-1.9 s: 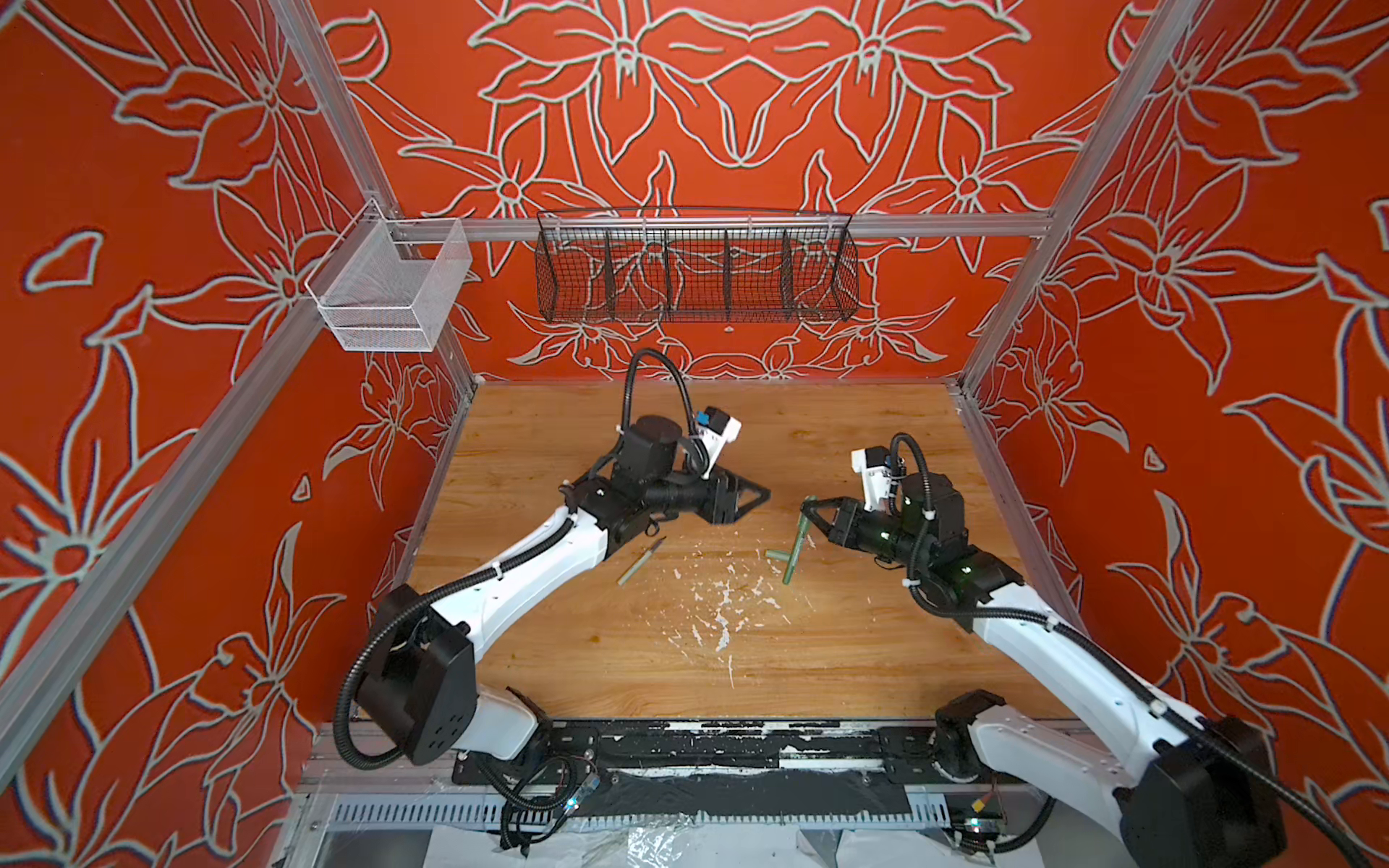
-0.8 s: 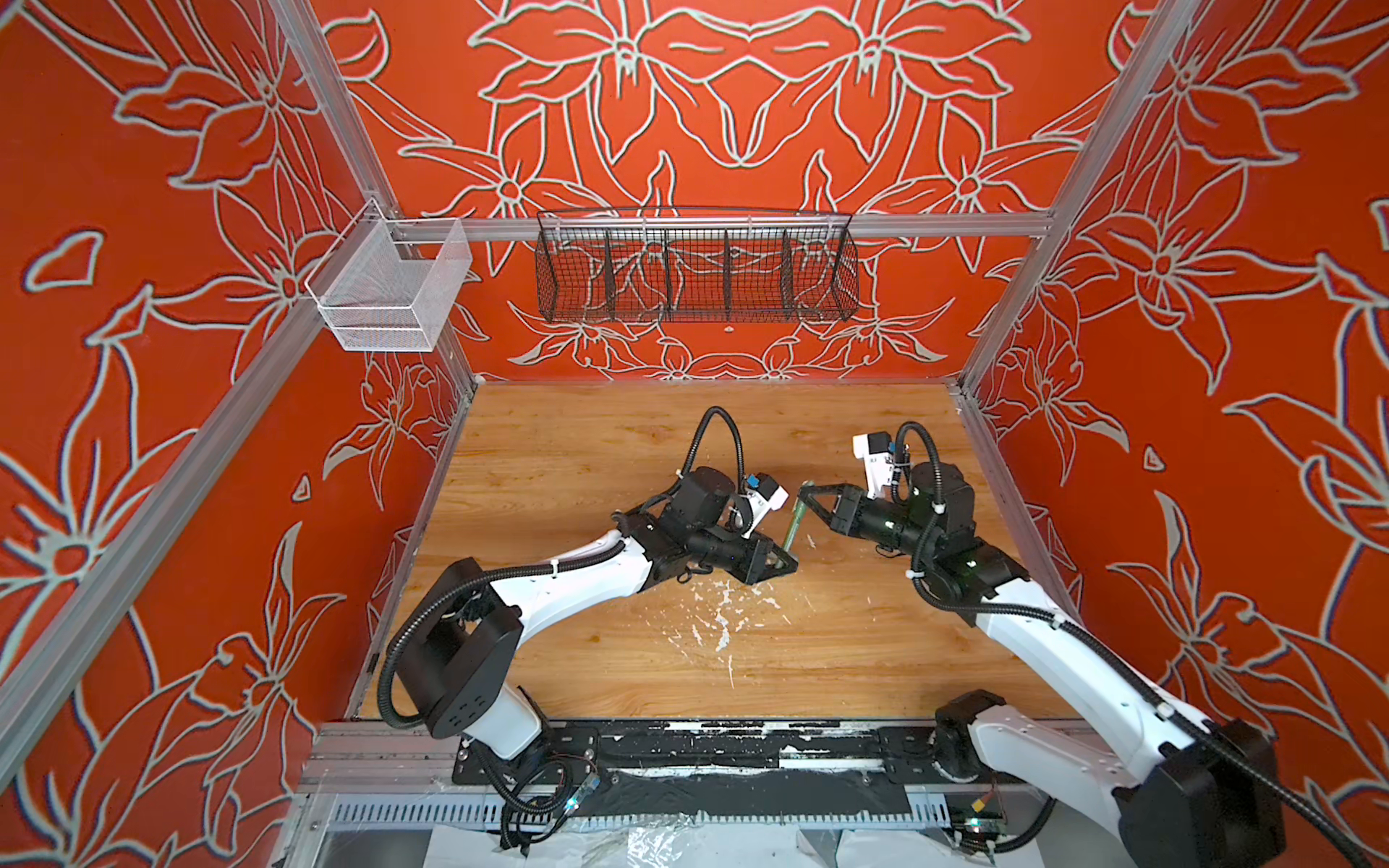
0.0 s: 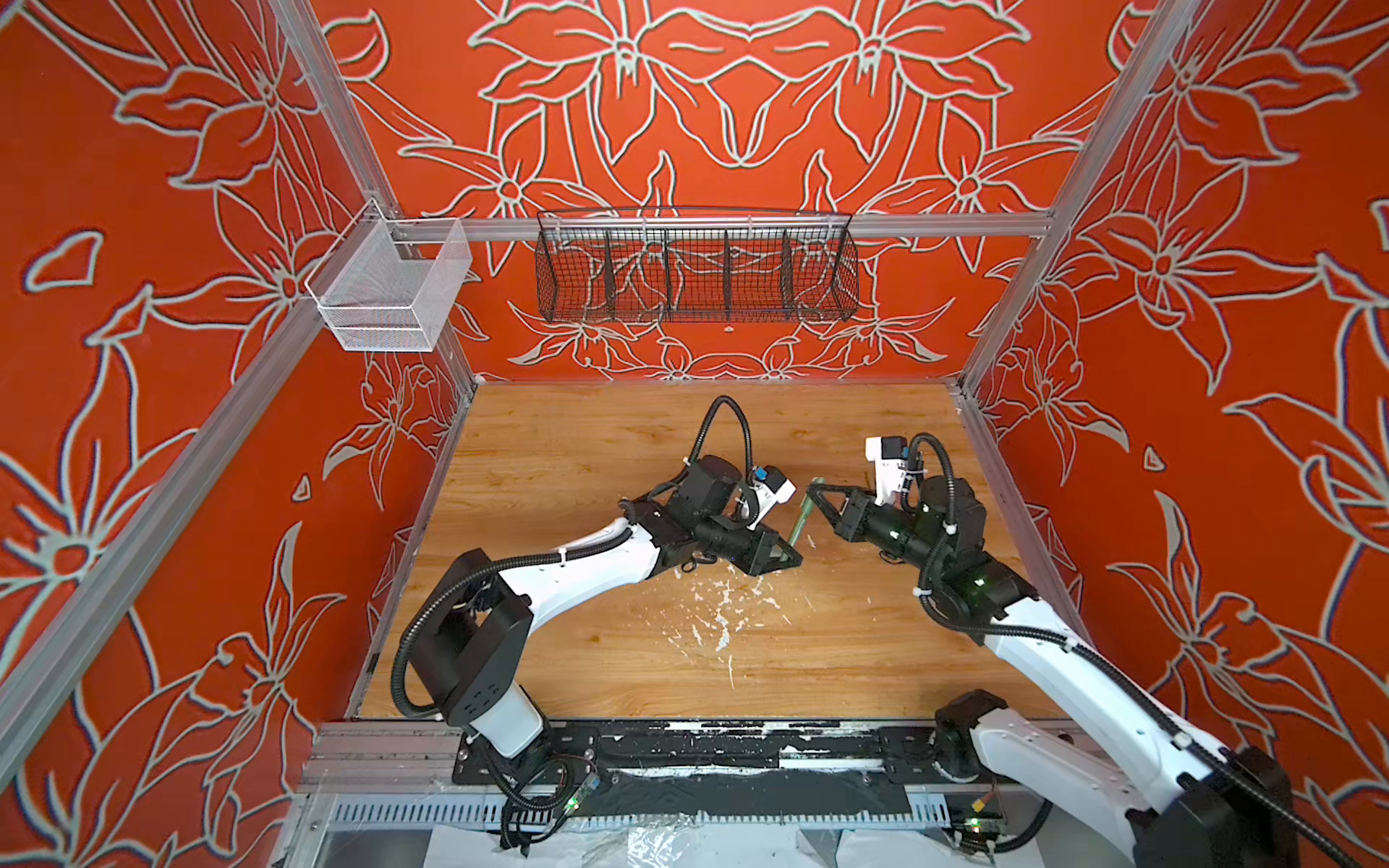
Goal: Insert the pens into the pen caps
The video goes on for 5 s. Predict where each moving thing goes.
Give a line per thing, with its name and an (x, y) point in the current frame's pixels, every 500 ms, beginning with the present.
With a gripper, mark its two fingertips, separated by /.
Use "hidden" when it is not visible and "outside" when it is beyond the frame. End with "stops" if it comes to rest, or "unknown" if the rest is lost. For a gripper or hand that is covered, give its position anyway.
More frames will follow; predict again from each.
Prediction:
robot's left gripper: (794, 554)/(796, 556) (793, 548)/(795, 550) (802, 532)/(804, 533) (789, 518)/(796, 521) (773, 533)/(793, 544) (790, 564)/(803, 572) stops
robot's right gripper: (807, 493)/(810, 494) (806, 491)/(810, 492) (801, 505)/(805, 506) (807, 495)/(811, 495) (808, 509)/(813, 509) (811, 502)/(815, 503) (813, 499)/(819, 500) (830, 485)/(851, 485) (803, 493)/(821, 490) (804, 481)/(813, 478) (805, 481)/(808, 480)

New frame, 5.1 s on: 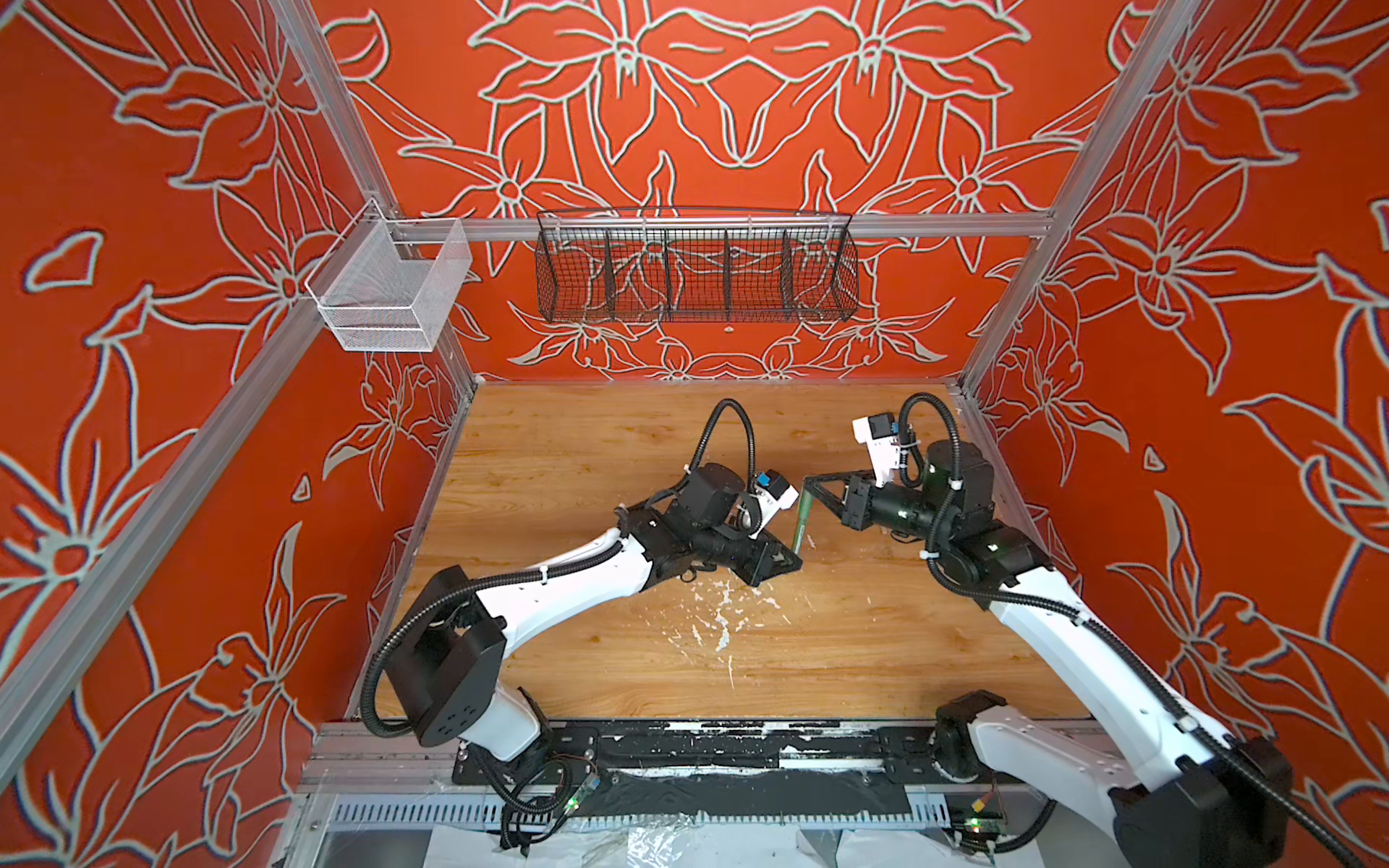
dark green pen: (803, 523) (808, 511) (811, 507) (810, 558) (806, 543) (809, 519) (805, 516) (803, 516) (803, 516) (803, 516) (809, 502)
robot's left gripper: (795, 562)/(797, 563) (791, 545)/(793, 546) (799, 529)/(802, 530) (794, 426)/(795, 426) (782, 548)/(802, 564) (805, 552)/(808, 555) (802, 549)/(805, 551) (801, 549)/(804, 551) (802, 550)/(805, 552) (803, 550)/(805, 551) (806, 525)/(809, 527)
robot's right gripper: (805, 482)/(808, 482) (814, 475)/(817, 473) (824, 466)/(828, 465) (807, 537)/(811, 537) (812, 490)/(816, 491) (819, 484)/(822, 484) (827, 486)/(845, 487) (810, 486)/(827, 486) (802, 483)/(813, 483) (801, 477)/(805, 477) (809, 464)/(812, 464)

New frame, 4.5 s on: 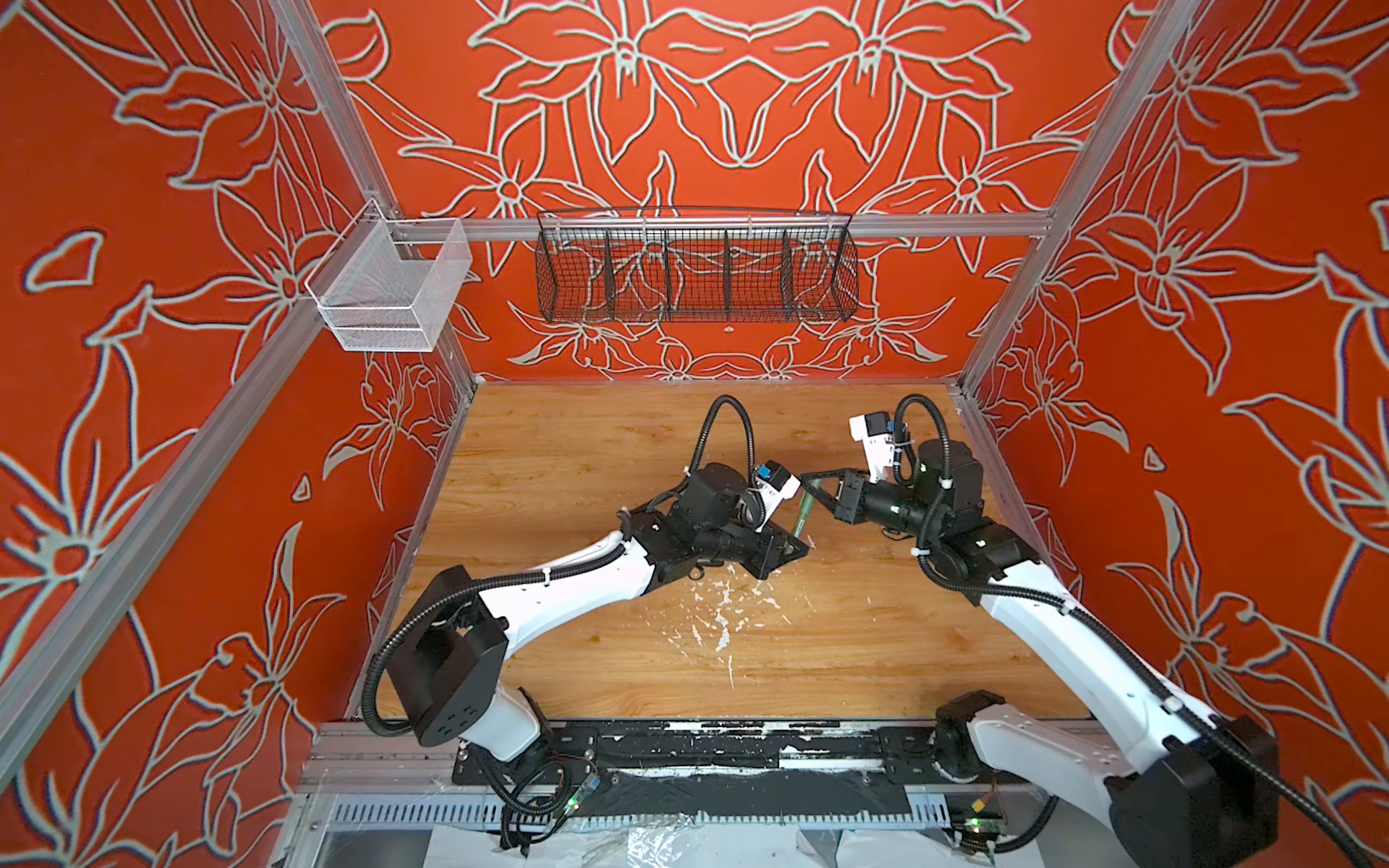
dark green pen: (803, 516) (809, 502) (816, 488) (820, 477) (820, 477) (820, 525) (833, 536) (844, 532) stops
robot's left gripper: (803, 550)/(805, 551) (806, 525)/(809, 527) (814, 512)/(817, 513) (817, 499)/(820, 500) (822, 489)/(826, 491) (740, 450)/(779, 467) (644, 524)/(694, 534) (624, 544)/(675, 548) (621, 549)/(673, 552) (618, 535)/(672, 538) (623, 522)/(676, 528)
robot's right gripper: (801, 477)/(805, 477) (809, 464)/(812, 464) (819, 454)/(822, 455) (823, 443)/(826, 445) (826, 438)/(830, 440) (815, 478)/(820, 479) (821, 496)/(826, 496) (833, 500)/(839, 500) (829, 492)/(844, 491) (828, 468)/(847, 468) (773, 551)/(794, 547)

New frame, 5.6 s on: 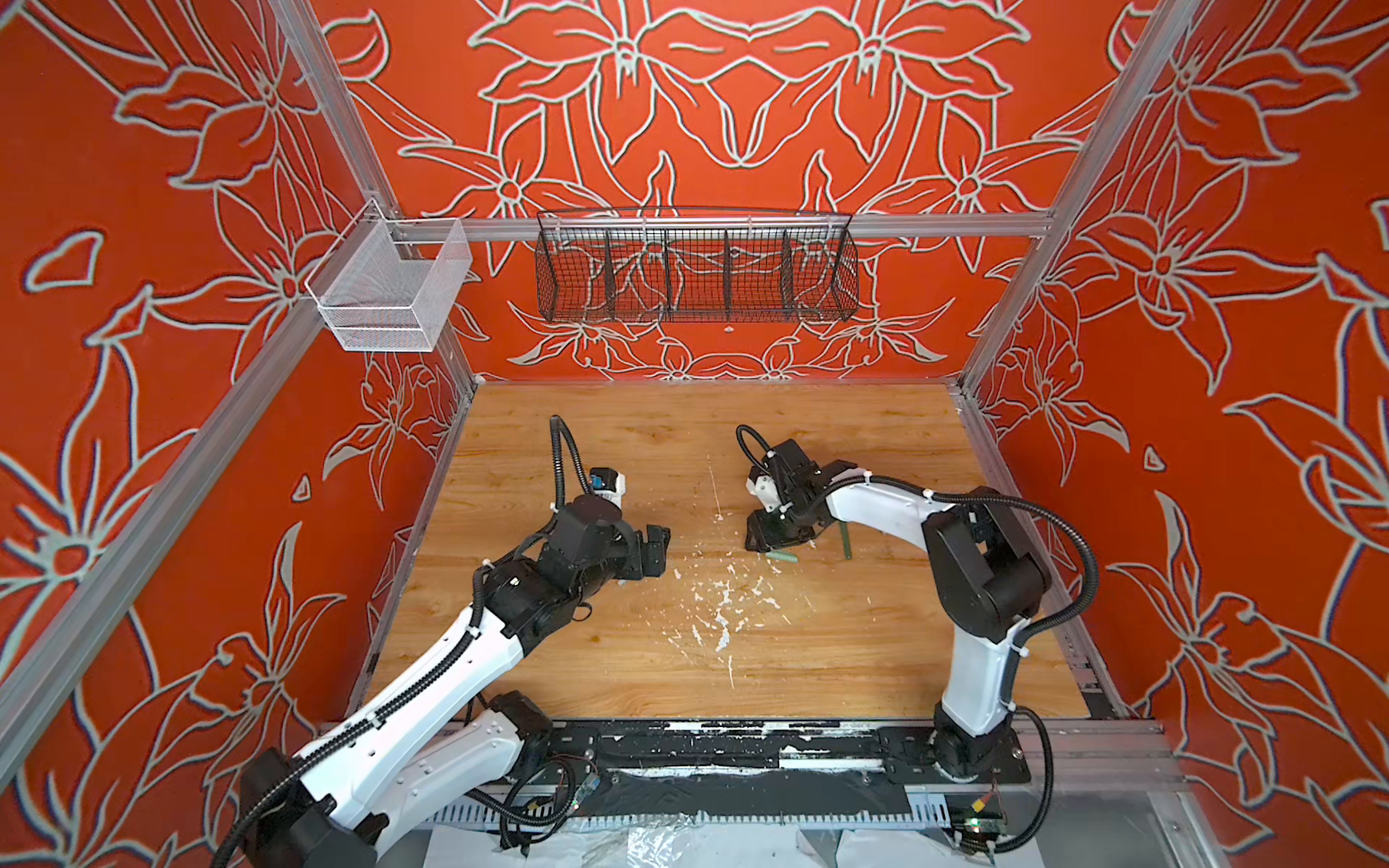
robot's left gripper: (612, 531)/(666, 533) (607, 530)/(662, 531) (612, 534)/(666, 536) (613, 533)/(667, 536) (613, 534)/(667, 537) (613, 534)/(667, 537) (620, 544)/(673, 549) (623, 561)/(675, 566) (627, 573)/(671, 576) (646, 587)/(677, 588) (638, 555)/(678, 557)
robot's right gripper: (747, 546)/(768, 541) (756, 573)/(778, 569) (783, 554)/(802, 553) (785, 562)/(803, 565) (785, 562)/(803, 565) (785, 558)/(795, 559) stops

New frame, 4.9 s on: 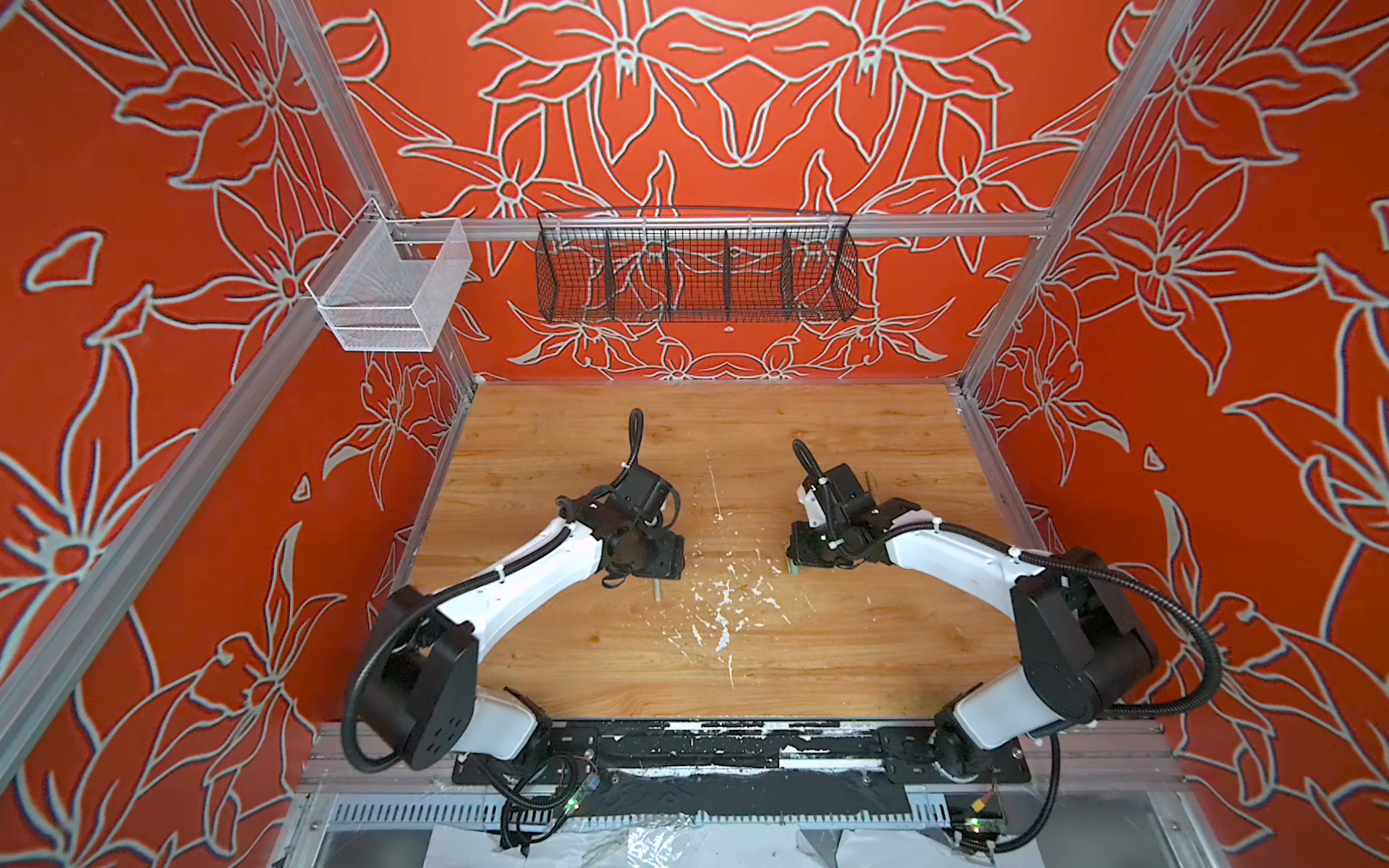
light green pen: (658, 573) (655, 571) (658, 571) (658, 570) (660, 569) (680, 543) (714, 527) (759, 525) (773, 516) stops
light green pen cap: (796, 562) (794, 564) (794, 564) (794, 564) (794, 564) (793, 529) (798, 490) (809, 450) (810, 441) stops
robot's left gripper: (643, 563)/(682, 566) (631, 576)/(664, 577) (650, 590)/(675, 590) (649, 587)/(669, 588) (657, 582)/(659, 582) (665, 575)/(667, 575) (714, 536)/(716, 537) (760, 544)/(762, 546) (769, 536)/(770, 538) stops
robot's right gripper: (789, 553)/(795, 553) (788, 554)/(793, 555) (788, 555)/(793, 556) (787, 554)/(792, 554) (787, 555)/(792, 556) (786, 542)/(791, 542) (798, 473)/(803, 473) (809, 440)/(814, 439) stops

